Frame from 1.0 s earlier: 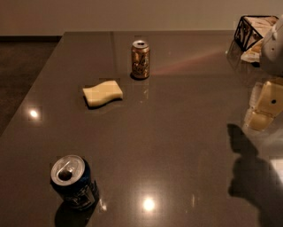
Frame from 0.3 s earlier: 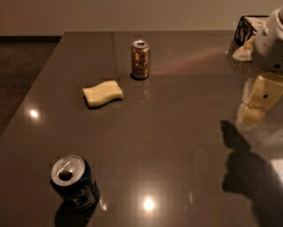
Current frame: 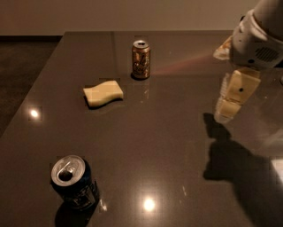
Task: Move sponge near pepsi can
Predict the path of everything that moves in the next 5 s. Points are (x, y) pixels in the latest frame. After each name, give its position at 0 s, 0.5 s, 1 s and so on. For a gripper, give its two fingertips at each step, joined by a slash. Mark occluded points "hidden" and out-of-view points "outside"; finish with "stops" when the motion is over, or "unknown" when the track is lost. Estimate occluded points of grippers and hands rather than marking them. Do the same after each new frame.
yellow sponge: (103, 94) (103, 94) (103, 94) (103, 94) (103, 94) (103, 94) (103, 94) (98, 97) (96, 99) (101, 102) (107, 116)
robot gripper: (221, 121)/(220, 104) (189, 117)/(189, 101) (162, 114)/(163, 98) (138, 119)/(141, 100) (119, 122)/(125, 101) (113, 121)/(118, 97) (108, 117)/(114, 93) (108, 109)/(110, 96) (110, 103)/(110, 96) (118, 105)/(118, 97) (127, 116)/(125, 106)

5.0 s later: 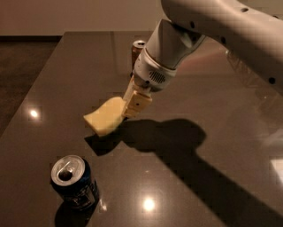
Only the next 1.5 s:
yellow sponge: (107, 116) (108, 136) (108, 150) (109, 157)
robot gripper: (127, 116)/(125, 106) (130, 133)/(126, 121) (130, 146)/(125, 131) (130, 153)/(125, 137)

